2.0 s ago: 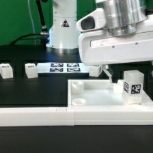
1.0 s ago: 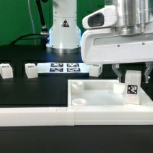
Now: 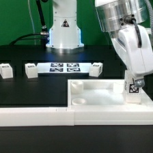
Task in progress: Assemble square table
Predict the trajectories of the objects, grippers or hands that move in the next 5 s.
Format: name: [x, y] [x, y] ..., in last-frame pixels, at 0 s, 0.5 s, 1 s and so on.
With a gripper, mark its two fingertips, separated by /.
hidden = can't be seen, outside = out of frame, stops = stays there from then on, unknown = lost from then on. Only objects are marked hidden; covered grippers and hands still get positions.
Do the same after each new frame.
white square tabletop: [108, 96] [108, 95] [108, 95] [108, 95] [108, 96] [108, 95] [108, 94] [108, 92] [108, 93] [107, 95] [107, 96]
gripper: [135, 80]/[139, 85] [134, 80]/[142, 85] [125, 80]/[149, 84] [116, 83]/[148, 81] [125, 82]/[140, 82] [127, 81]/[139, 83] [133, 81]/[137, 86] [137, 80]/[136, 86] [136, 77]/[135, 89] [139, 67]/[141, 78] [139, 66]/[141, 77]

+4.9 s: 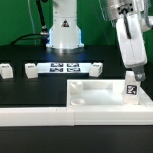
gripper: [139, 67]/[141, 78] [131, 45]/[143, 50] [126, 50]/[146, 52] [120, 65]/[145, 65] [115, 67]/[140, 67] [97, 64]/[119, 65] [92, 67]/[113, 68] [88, 65]/[108, 66] [86, 65]/[105, 66] [87, 69]/[106, 71] [92, 70]/[101, 70]

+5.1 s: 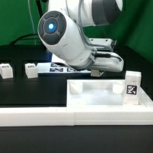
white table leg: [98, 70] [98, 70] [92, 51] [84, 47] [80, 49] [78, 48] [74, 55] [74, 62] [81, 77] [80, 80] [76, 82]
gripper: [92, 70]/[100, 70] [92, 70]/[100, 70] [88, 49]/[98, 48] [78, 50]/[88, 48] [73, 41]/[86, 40] [70, 33]/[84, 32] [67, 36]/[81, 36] [67, 48]/[81, 48] [75, 63]/[89, 63] [73, 66]/[87, 66] [69, 70]/[83, 69]

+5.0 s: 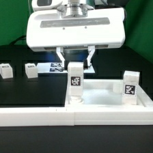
white table leg: [76, 82] [77, 86] [74, 87] [75, 87] [75, 87] [75, 87] [75, 87] [75, 87] [76, 86] stops
gripper: [69, 70]/[83, 69] [70, 73]/[84, 73] [62, 74]/[93, 73] [61, 74]/[93, 73] [67, 72]/[98, 68] [69, 72]/[99, 67] [60, 79]/[91, 75] [68, 78]/[83, 76] [72, 77]/[83, 78] [81, 76]/[86, 80] [84, 77]/[88, 81]

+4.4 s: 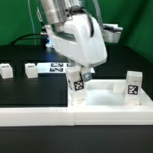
gripper: [79, 76]/[85, 79] [85, 76]/[88, 81] [75, 73]/[94, 79] [67, 77]/[96, 77] [63, 81]/[95, 77] [70, 79]/[84, 79] [70, 79]/[80, 81] [78, 78]/[79, 82] [77, 76]/[84, 84] [72, 78]/[94, 82] [65, 81]/[95, 80]

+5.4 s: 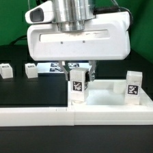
gripper: [74, 81]/[87, 81] [76, 80]/[83, 83] [84, 80]/[82, 84] [78, 80]/[93, 84] [69, 81]/[95, 82] [70, 82]/[94, 81] [74, 81]/[84, 83] [83, 81]/[83, 84] [79, 80]/[88, 86] [76, 80]/[98, 83] [69, 82]/[97, 82]

